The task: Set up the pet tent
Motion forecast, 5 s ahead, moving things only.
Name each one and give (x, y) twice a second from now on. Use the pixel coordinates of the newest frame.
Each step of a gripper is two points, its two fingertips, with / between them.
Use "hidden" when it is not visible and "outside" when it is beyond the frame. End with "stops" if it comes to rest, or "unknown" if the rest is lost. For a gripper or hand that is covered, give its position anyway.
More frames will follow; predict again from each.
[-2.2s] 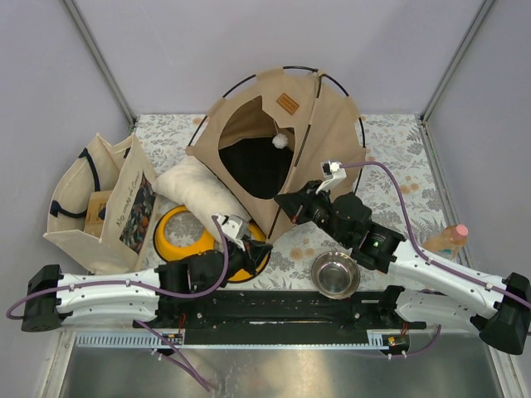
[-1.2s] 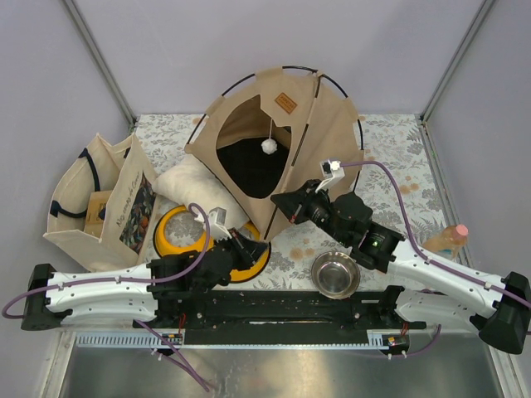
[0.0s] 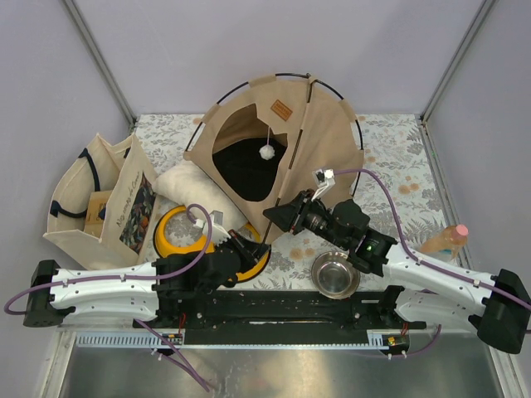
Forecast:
tan fabric pet tent: (276, 153) (276, 156) (276, 156) (277, 155) (280, 152) (283, 150) (284, 149) (285, 148) (285, 148) (285, 149) (283, 152)
robot's left gripper: (267, 246)/(267, 246) (268, 247)/(268, 247) (268, 247)/(268, 247) (268, 247)/(268, 247) (273, 248)/(273, 248) (276, 246)/(276, 246) stops
robot's right gripper: (264, 210)/(268, 209) (268, 223)/(276, 221) (263, 238)/(268, 235) (262, 248)/(262, 248) (276, 231)/(276, 231) (278, 224)/(278, 224) (281, 222)/(281, 222) (282, 221)/(282, 221) (282, 220)/(282, 220) (286, 224)/(286, 224) (281, 229)/(281, 229)

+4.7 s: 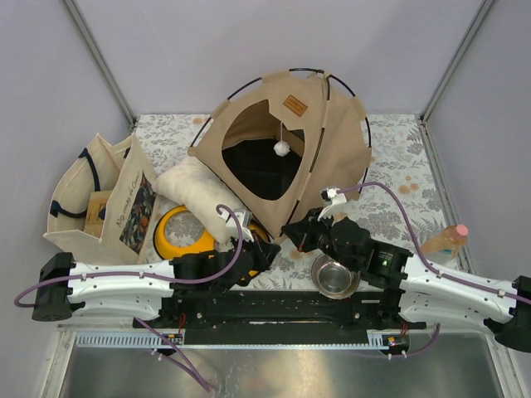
tan fabric pet tent: (284, 150) (283, 153) (282, 155) (283, 157) (282, 158) (283, 156) (291, 140) (294, 137) (295, 138) (299, 136) (302, 134)
white fluffy cushion: (212, 187) (212, 187) (212, 187) (212, 187) (212, 187) (212, 187) (218, 183) (221, 181) (221, 181) (223, 178) (225, 176)
robot's left gripper: (279, 247)/(279, 247) (277, 250)/(277, 250) (279, 250)/(279, 250) (281, 254)/(281, 254) (280, 254)/(280, 254) (274, 247)/(296, 254) (235, 240)/(259, 237) (200, 243)/(224, 231) (196, 225)/(219, 209) (203, 221)/(224, 205) (208, 208)/(224, 196)
robot's right gripper: (285, 225)/(285, 225) (282, 231)/(282, 231) (283, 231)/(283, 231) (289, 221)/(297, 219) (288, 220)/(288, 220) (295, 219)/(295, 219) (331, 192)/(331, 192) (340, 183)/(368, 187) (328, 164)/(356, 165) (348, 158)/(356, 160) (354, 156)/(361, 157)

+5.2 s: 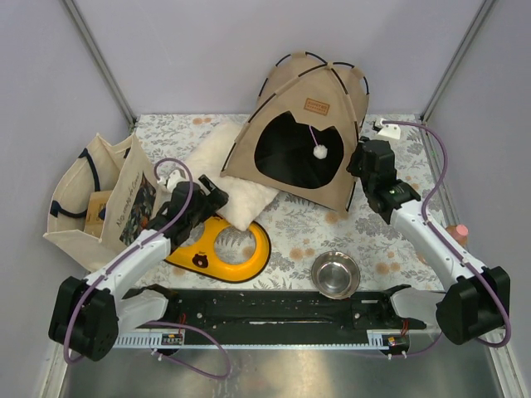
tan fabric pet tent: (304, 133) (304, 133) (304, 135) (311, 137) (329, 146) stops
white fluffy cushion: (225, 176) (225, 176) (226, 173) (215, 167) (188, 158) (197, 130) (212, 143) (246, 186) (282, 212) (319, 221) (330, 212)
robot's left gripper: (206, 210)/(225, 194) (204, 204)/(223, 190) (213, 202)/(228, 188) (203, 163)/(203, 163) (175, 144)/(175, 144) (177, 109)/(177, 109) (160, 149)/(160, 149) (207, 174)/(207, 174) (261, 211)/(261, 211) (310, 216)/(310, 216) (329, 208)/(329, 208)
robot's right gripper: (354, 155)/(361, 157) (354, 155)/(360, 157) (352, 157)/(359, 159) (368, 159)/(372, 161) (378, 160)/(391, 165) (359, 155)/(385, 162) (327, 171)/(341, 172) (299, 189)/(299, 188) (311, 207)/(311, 207) (334, 217)/(334, 217) (340, 210)/(340, 210)

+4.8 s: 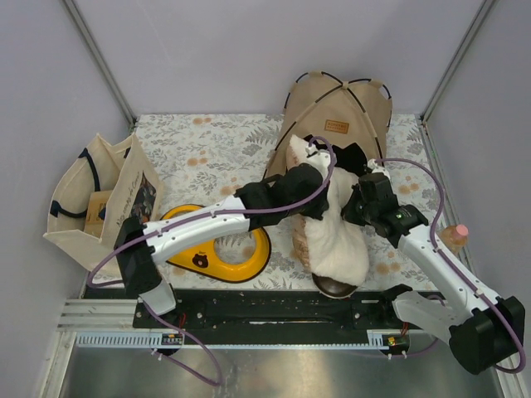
tan fabric pet tent: (331, 145) (332, 144) (335, 143) (336, 142) (335, 141) (334, 141) (334, 141) (337, 141) stops
white fluffy cushion: (329, 212) (333, 211) (342, 211) (340, 212) (327, 217) (319, 220) (319, 217) (318, 210) (315, 200) (317, 195) (329, 193)
stainless steel bowl: (335, 274) (346, 272) (346, 271) (348, 267) (351, 272) (352, 278) stops
robot's left gripper: (327, 206)/(328, 206) (332, 209)/(332, 209) (346, 211)/(346, 211) (318, 204)/(341, 211) (289, 198)/(317, 203) (255, 201)/(282, 195) (279, 203)/(280, 203) (315, 182)/(315, 182) (320, 179)/(322, 178) (318, 175)/(325, 174) (314, 177)/(327, 175)
robot's right gripper: (342, 212)/(342, 212) (339, 203)/(339, 203) (356, 202)/(359, 203) (350, 199)/(352, 200) (349, 199)/(351, 200) (347, 200)/(349, 201) (346, 200)/(347, 201) (346, 195)/(347, 196) (342, 192)/(342, 192) (339, 186)/(340, 186) (343, 174)/(343, 174)

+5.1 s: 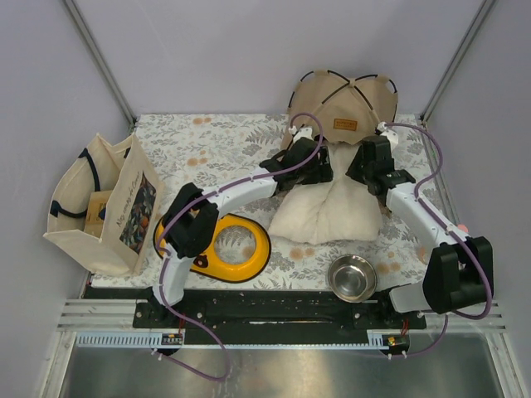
white fluffy cushion: (332, 192) (333, 199) (333, 199) (334, 197) (341, 179) (339, 173) (337, 173) (337, 173) (338, 171) (342, 164) (343, 159)
robot's left gripper: (312, 177)/(332, 175) (304, 177)/(330, 175) (282, 197)/(309, 196) (308, 214)/(309, 214) (324, 183)/(324, 183) (313, 178)/(324, 177) (296, 178)/(322, 176) (284, 195)/(311, 194) (314, 193)/(314, 193) (325, 162)/(325, 162) (319, 158)/(323, 158)
robot's right gripper: (350, 168)/(357, 171) (358, 164)/(385, 176) (358, 206)/(384, 217) (364, 212)/(364, 212) (359, 179)/(359, 179) (355, 172)/(358, 173) (357, 167)/(383, 179) (361, 189)/(387, 200) (363, 186)/(363, 186) (360, 165)/(360, 165) (352, 159)/(355, 162)

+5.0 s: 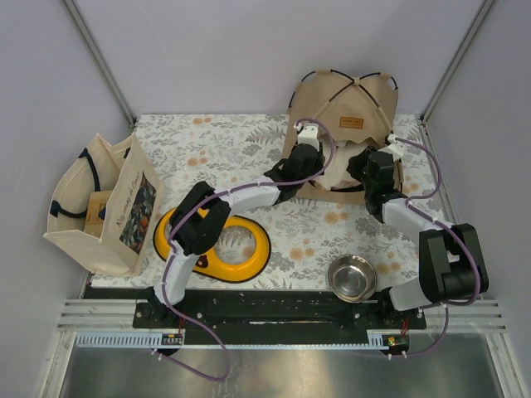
stainless steel bowl: (352, 278) (352, 278) (352, 278) (352, 278) (352, 278) (352, 278) (352, 278) (343, 273) (318, 254) (295, 232) (289, 232)
robot's left gripper: (318, 158)/(324, 158) (311, 163)/(336, 164) (302, 170)/(328, 167) (276, 186)/(302, 184) (260, 203)/(286, 203) (291, 250)/(317, 260) (314, 279)/(338, 286) (324, 275)/(327, 276) (294, 250)/(295, 250) (272, 231)/(272, 231) (271, 230)/(272, 230)
robot's right gripper: (351, 159)/(356, 162) (358, 154)/(377, 165) (349, 176)/(353, 178) (320, 170)/(324, 172) (324, 173)/(336, 180) (347, 200)/(366, 208) (364, 229)/(383, 237) (363, 238)/(381, 245) (347, 241)/(365, 249) (324, 234)/(334, 240) (315, 228)/(321, 231)

